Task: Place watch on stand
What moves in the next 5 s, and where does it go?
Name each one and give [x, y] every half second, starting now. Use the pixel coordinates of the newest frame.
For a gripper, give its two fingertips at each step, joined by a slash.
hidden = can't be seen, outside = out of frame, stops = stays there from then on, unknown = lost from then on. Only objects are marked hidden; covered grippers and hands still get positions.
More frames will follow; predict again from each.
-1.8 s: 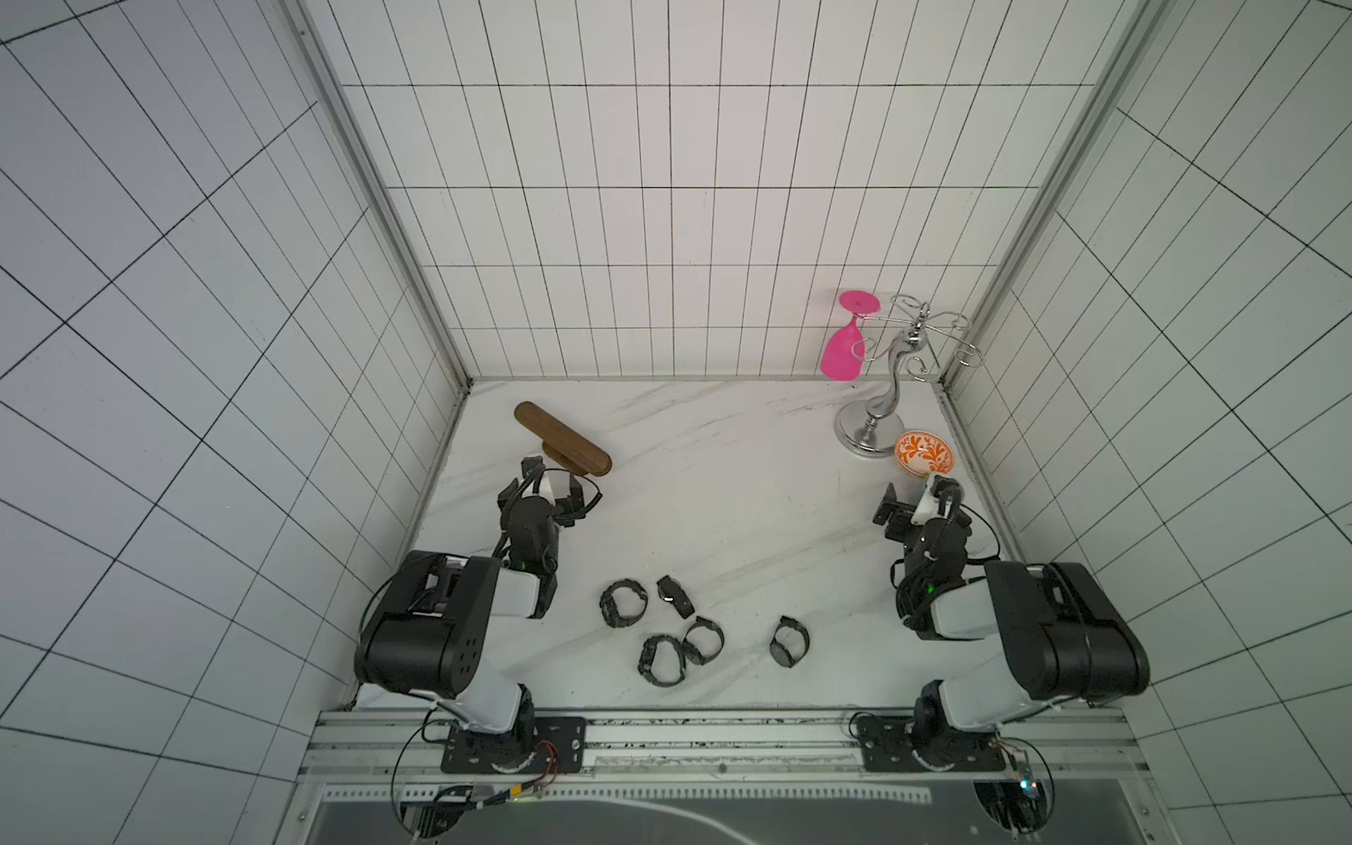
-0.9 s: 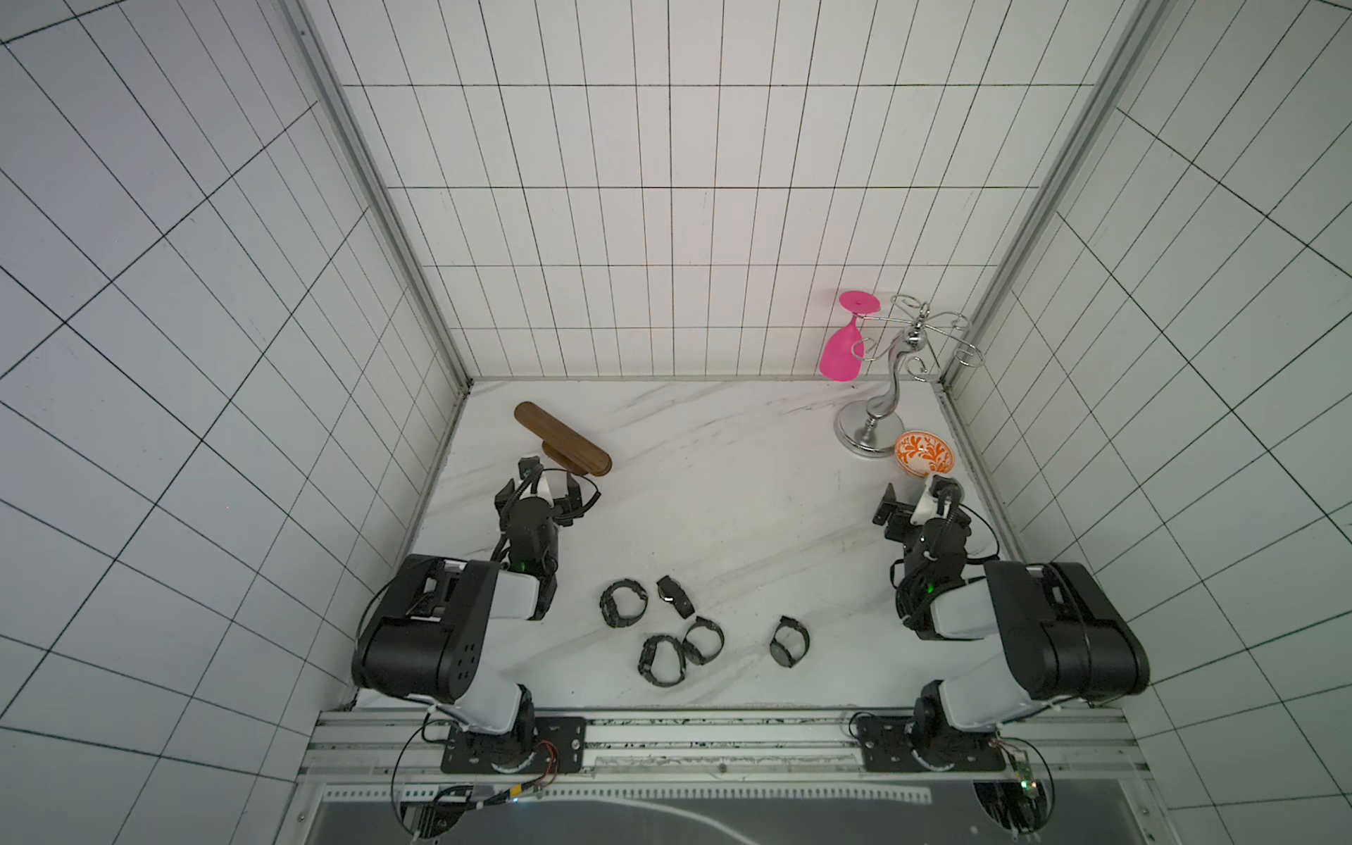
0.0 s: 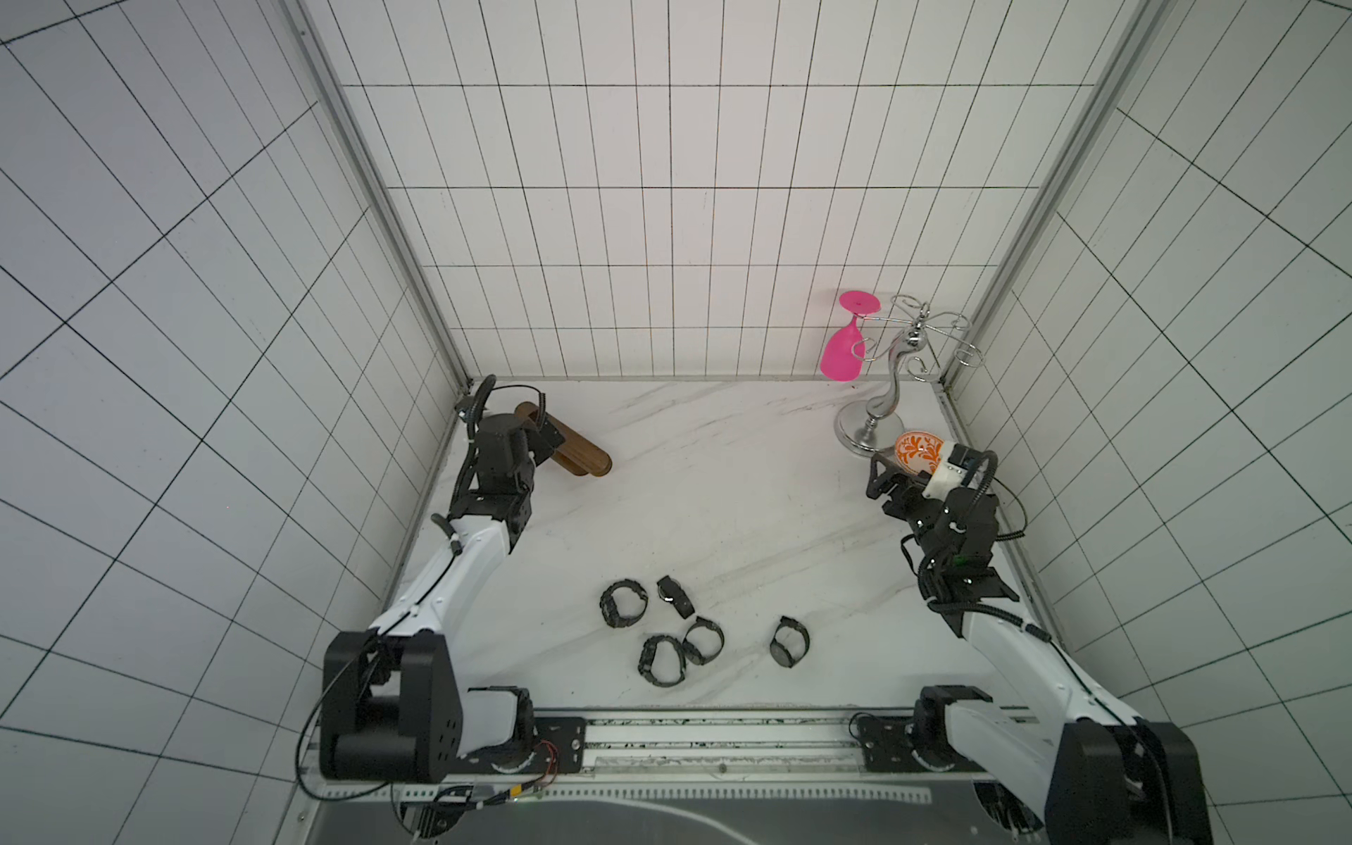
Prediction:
wooden watch stand: [562, 442] [562, 442] [564, 442] [626, 460] [681, 492] [704, 509] [706, 509] [706, 509] [706, 509] [716, 500] [724, 499]
left gripper: [507, 423]/[551, 427] [549, 440]/[586, 432] [564, 450]/[589, 437] [623, 470]/[647, 463] [679, 505]/[701, 501] [704, 525]/[729, 520] [659, 520]/[678, 510] [626, 527]/[641, 515] [619, 531]/[634, 518] [635, 525]/[648, 512] [654, 507]/[667, 491]
right gripper: [875, 456]/[913, 463] [826, 512]/[823, 479] [803, 532]/[794, 499] [803, 535]/[796, 502] [804, 538]/[798, 503] [801, 543]/[794, 507] [766, 559]/[753, 523] [722, 576]/[706, 541] [713, 579]/[698, 547] [747, 542]/[740, 512] [748, 542]/[742, 509]

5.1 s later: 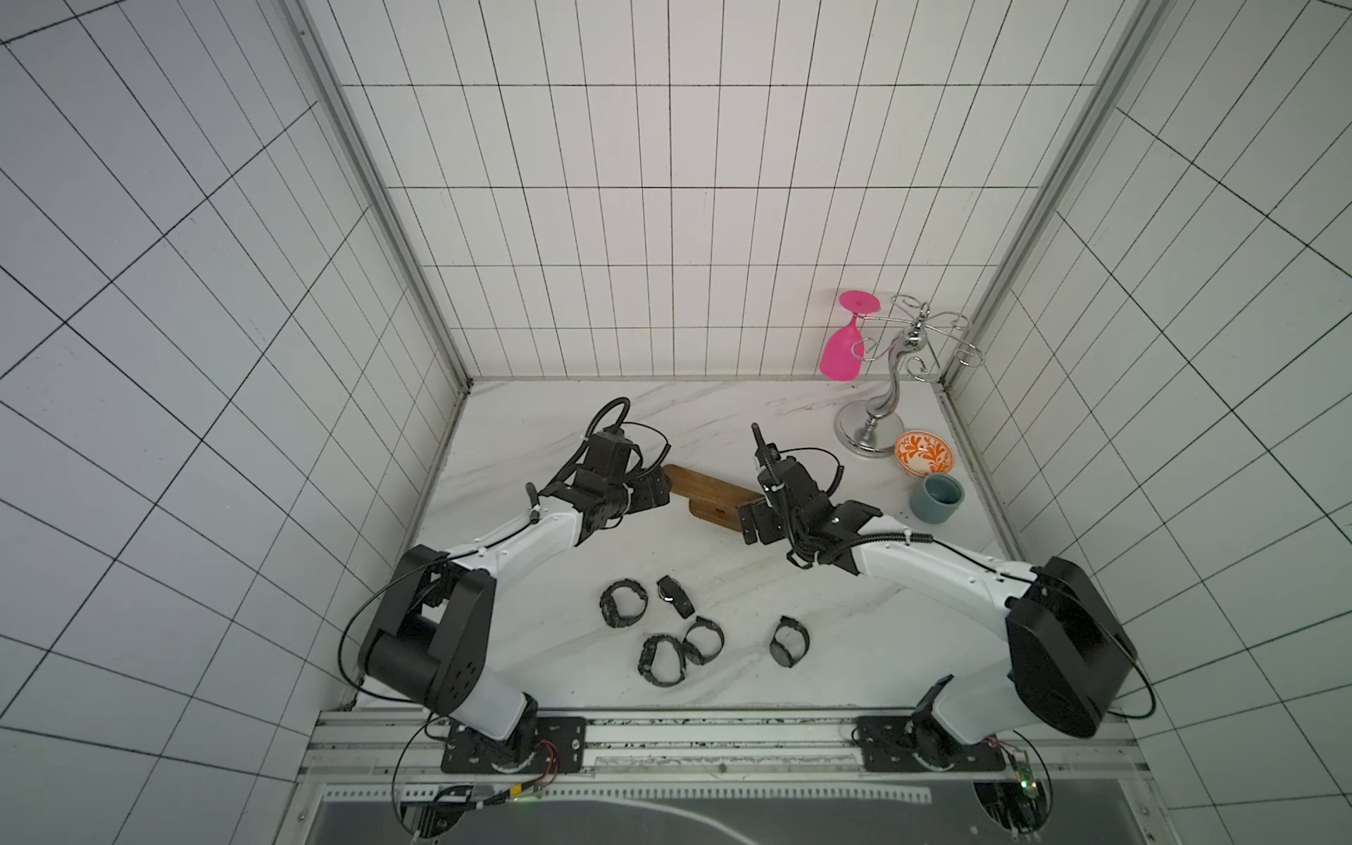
black wristwatch: [788, 640] [788, 640] [788, 640] [788, 640] [788, 640] [788, 640] [788, 640] [788, 642] [788, 641] [783, 628] [761, 577]
left gripper: [657, 505]/[670, 488] [671, 503]/[680, 485] [684, 501]/[691, 482] [646, 566]/[661, 551] [642, 575]/[655, 560] [642, 575]/[656, 560] [642, 575]/[657, 560] [642, 575]/[657, 560] [648, 576]/[661, 555] [666, 575]/[673, 548] [713, 565]/[698, 543]
right gripper: [748, 543]/[741, 509] [757, 543]/[751, 510] [767, 543]/[760, 511] [777, 594]/[771, 558] [788, 627]/[786, 598] [790, 637]/[786, 609] [792, 647]/[786, 621] [798, 650]/[791, 627] [797, 649]/[792, 632] [792, 637]/[788, 624] [772, 589]/[768, 576]

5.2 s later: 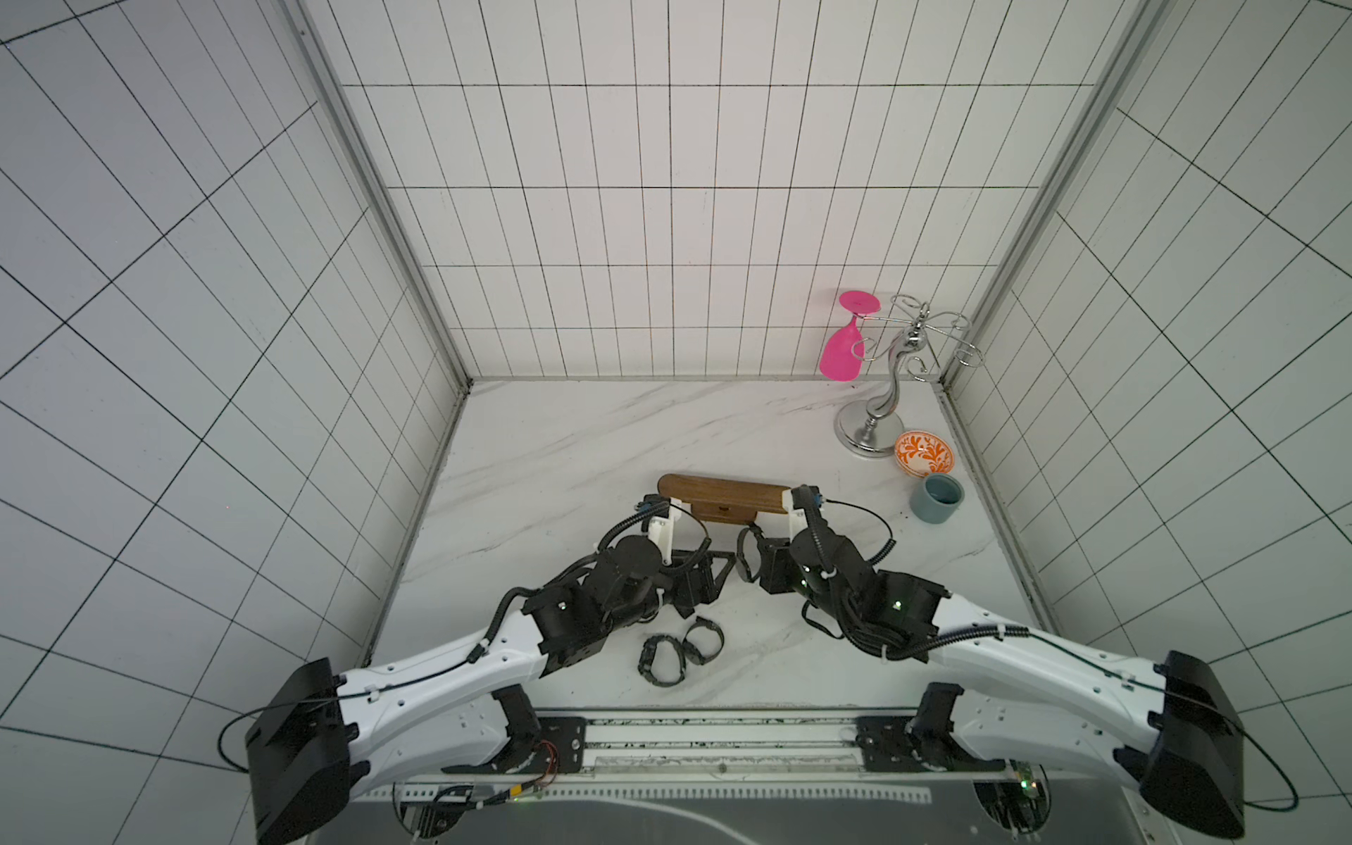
black wristwatch: [750, 553] [741, 542] [738, 537] [737, 537] [735, 537] [732, 537] [730, 536] [726, 533] [676, 504] [643, 480] [648, 476]
left gripper: [735, 560]/[710, 541] [743, 556]/[717, 537] [747, 559]/[722, 540] [748, 560]/[723, 541] [746, 559]/[725, 543] [741, 556]/[726, 546] [741, 555]/[730, 549] [734, 550]/[726, 544] [691, 505]/[680, 499] [653, 489]/[644, 481] [656, 485]/[648, 476]
right gripper: [763, 566]/[758, 553] [755, 559]/[751, 544] [754, 553]/[750, 539] [754, 551]/[749, 539] [752, 551]/[747, 539] [750, 552]/[745, 538] [750, 556]/[742, 533] [750, 566]/[738, 526] [760, 563]/[746, 525] [797, 529]/[789, 494] [804, 519]/[796, 487]

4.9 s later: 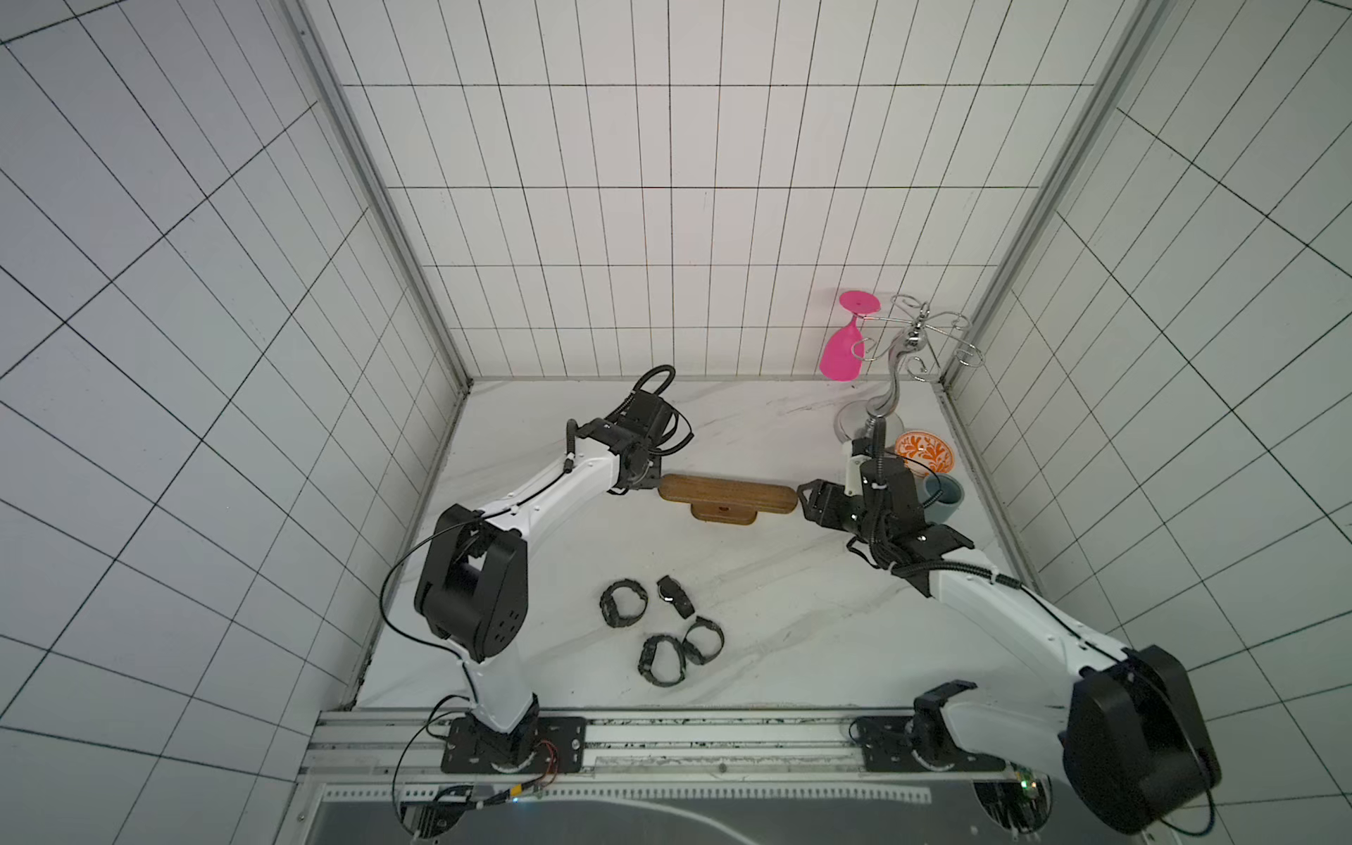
black wristwatch: [644, 475] [660, 480] [675, 486] [690, 489] [708, 493] stops
left gripper: [653, 484]/[644, 475] [669, 489]/[660, 478] [682, 494]/[674, 484] [696, 497]/[688, 487] [714, 500]/[706, 491] [728, 502]/[715, 492] [723, 507]/[703, 490] [668, 518]/[670, 486] [612, 561]/[610, 520] stops
right gripper: [807, 518]/[798, 486] [793, 522]/[784, 494] [785, 525]/[775, 501] [782, 527]/[771, 504] [777, 529]/[766, 506] [776, 530]/[765, 505] [781, 530]/[768, 502] [783, 544]/[770, 512] [745, 614]/[719, 582] [733, 657]/[708, 627] [729, 650]/[712, 628]

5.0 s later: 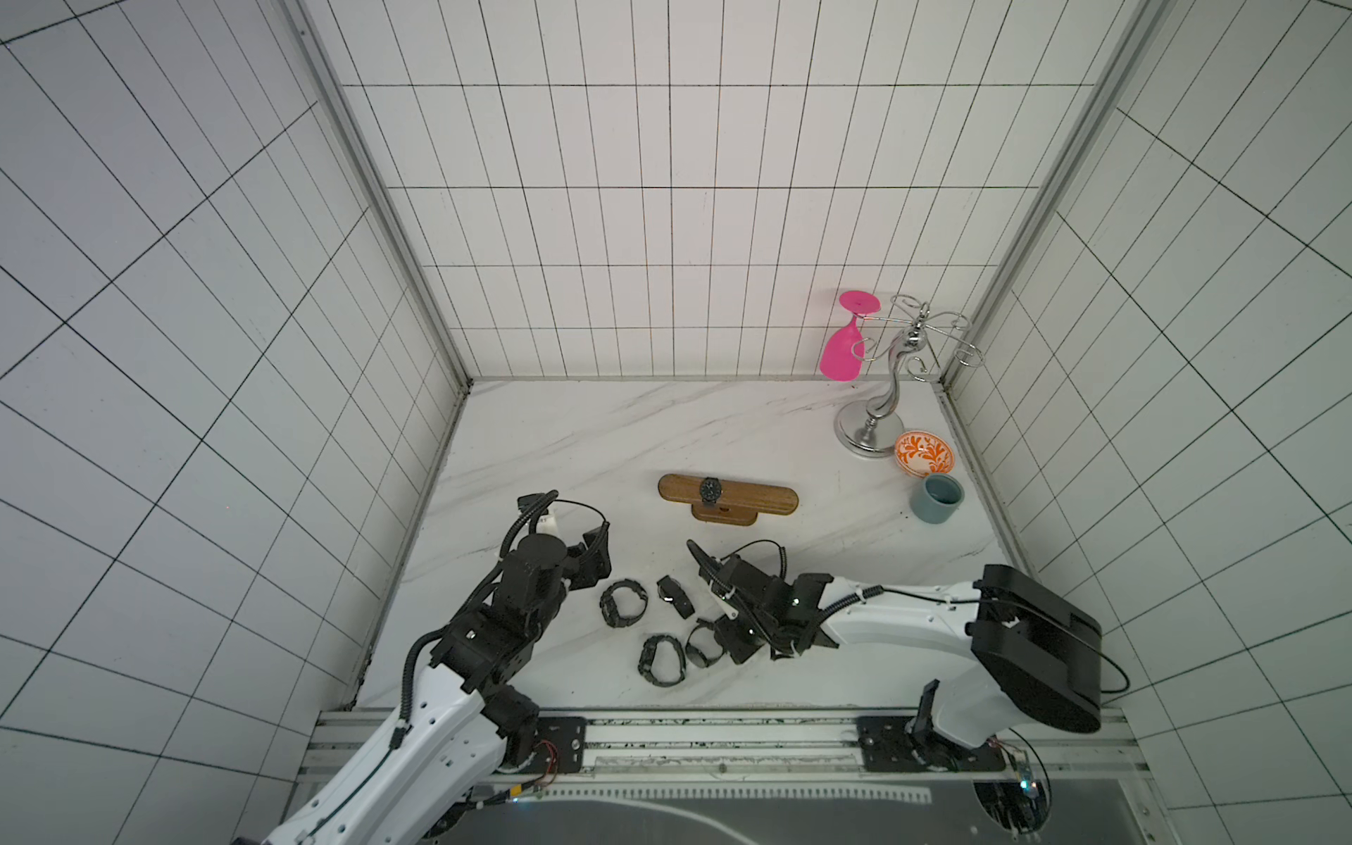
black wristwatch: [703, 642] [712, 638] [717, 603] [729, 572] [730, 560] [726, 555] [719, 554] stops
left gripper: [608, 570]/[606, 526] [613, 570]/[611, 526] [637, 578]/[637, 538] [678, 583]/[673, 551] [698, 574]/[671, 551] [711, 572]/[678, 553] [721, 575]/[691, 556] [727, 576]/[700, 558] [727, 574]/[702, 559] [725, 572]/[707, 563] [724, 572]/[714, 566]
right gripper: [729, 651]/[712, 627] [727, 642]/[716, 630] [734, 607]/[726, 594] [746, 575]/[740, 562] [749, 566]/[743, 553] [745, 561]/[739, 549] [736, 560]/[731, 548] [731, 560]/[726, 547] stops

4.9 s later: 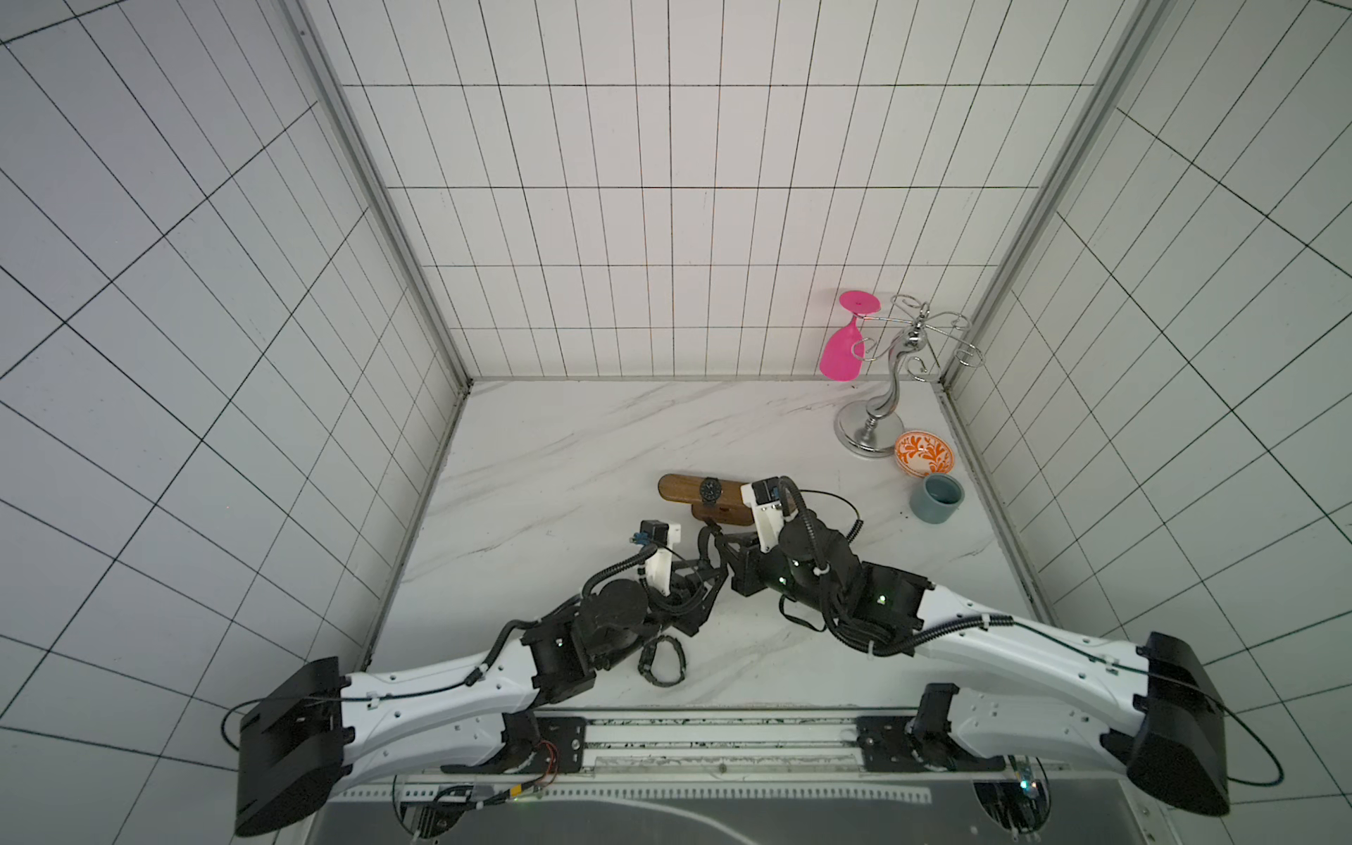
black wristwatch: [712, 553] [710, 551] [674, 522] [641, 494] [631, 477] [651, 476] [668, 482] [685, 489] [697, 493] stops
left gripper: [725, 572]/[714, 566] [723, 570]/[714, 564] [687, 531]/[677, 524] [653, 499]/[643, 491] [641, 485]/[632, 477] [658, 484]/[649, 476] [675, 491]/[666, 480] [692, 497]/[683, 487] [703, 502]/[695, 491] stops
right gripper: [729, 564]/[723, 543] [733, 579]/[718, 539] [767, 558]/[754, 519] [805, 531]/[795, 494] [823, 509]/[817, 475] [806, 507]/[798, 475] [794, 510]/[784, 482] [785, 515]/[775, 489] stops

